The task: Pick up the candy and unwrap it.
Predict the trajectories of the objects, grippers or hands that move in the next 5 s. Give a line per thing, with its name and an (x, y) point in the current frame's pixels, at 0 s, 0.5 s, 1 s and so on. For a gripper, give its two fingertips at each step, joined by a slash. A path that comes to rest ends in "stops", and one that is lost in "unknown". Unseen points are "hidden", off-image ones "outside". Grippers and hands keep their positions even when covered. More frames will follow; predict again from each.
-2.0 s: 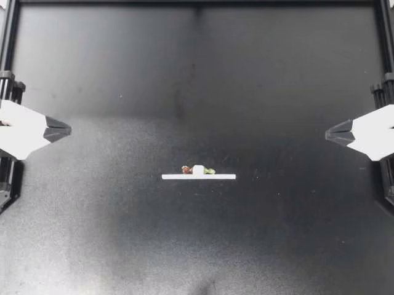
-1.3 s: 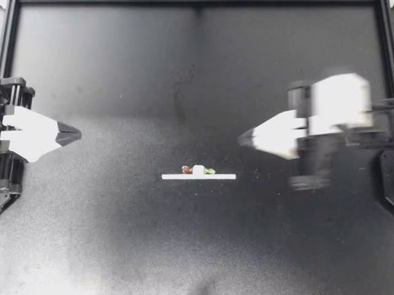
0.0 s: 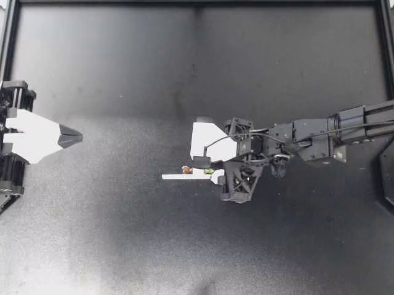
wrapped candy: (198, 170) (198, 170) (194, 157) (195, 162) (191, 153) (188, 152) (186, 151) (186, 151) (188, 149) stops
robot's left gripper: (73, 135)/(73, 138) (73, 134)/(73, 137) (93, 133)/(92, 152) (128, 127)/(127, 161) (156, 131)/(156, 165) (164, 132)/(164, 165) (169, 136)/(169, 162) (165, 149)/(165, 149) (165, 148)/(165, 148) stops
robot's right gripper: (213, 180)/(215, 155) (215, 169)/(215, 167) (212, 155)/(212, 154) (215, 161)/(215, 160) (211, 153)/(211, 152) (208, 152)/(208, 152) (205, 151)/(205, 151) (209, 152)/(209, 152) (211, 149)/(211, 148) stops

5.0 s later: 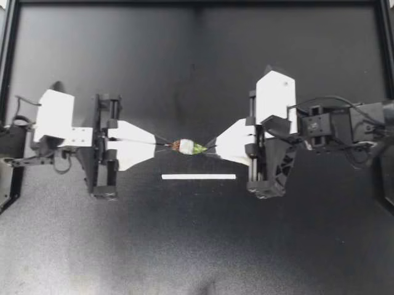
robot's left gripper: (165, 145)/(165, 145) (169, 144)/(169, 144) (167, 145)/(167, 145) (167, 144)/(167, 144) (166, 144)/(166, 144) (166, 144)/(166, 144) (162, 144)/(162, 154) (172, 129)/(174, 164) (178, 120)/(183, 153) (176, 115)/(183, 146) (159, 122)/(161, 142)
robot's right gripper: (210, 148)/(210, 148) (207, 150)/(207, 147) (210, 168)/(208, 125) (196, 166)/(195, 123) (192, 159)/(192, 120) (193, 142)/(193, 139) (193, 139)/(193, 139) (192, 138)/(192, 138) (192, 147)/(192, 147) (194, 148)/(194, 148) (199, 142)/(199, 142)

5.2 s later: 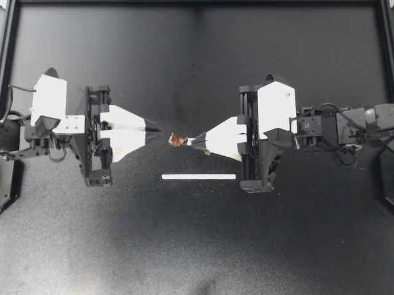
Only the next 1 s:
wrapped candy: (188, 143) (193, 145) (221, 164)
robot's right gripper: (199, 142)/(199, 142) (203, 144)/(203, 143) (216, 159)/(216, 127)

